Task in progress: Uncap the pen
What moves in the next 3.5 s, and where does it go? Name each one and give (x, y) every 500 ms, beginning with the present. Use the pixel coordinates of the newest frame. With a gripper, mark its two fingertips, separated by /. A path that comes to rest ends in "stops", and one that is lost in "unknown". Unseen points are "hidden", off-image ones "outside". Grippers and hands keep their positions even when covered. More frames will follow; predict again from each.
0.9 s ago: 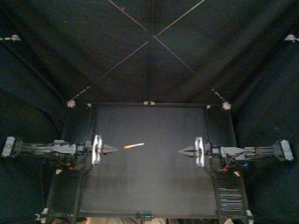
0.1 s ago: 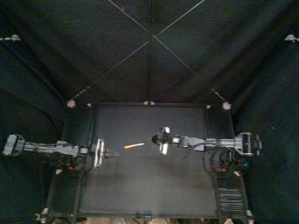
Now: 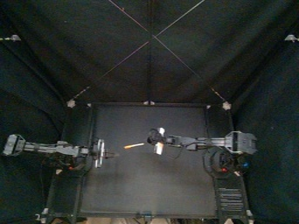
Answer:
white pen with orange cap: (134, 146) (134, 146) (134, 146) (134, 142) (129, 152) (127, 150) (125, 151) (124, 150)
robot's left gripper: (117, 156)/(117, 156) (117, 154)/(116, 159) (117, 148)/(116, 159) (117, 147)/(116, 158) stops
robot's right gripper: (150, 144)/(150, 143) (140, 149)/(142, 140) (141, 150)/(143, 141) (144, 147)/(145, 142) (140, 154)/(141, 150) (138, 156)/(139, 151) (136, 155)/(136, 151) (135, 155)/(136, 151)

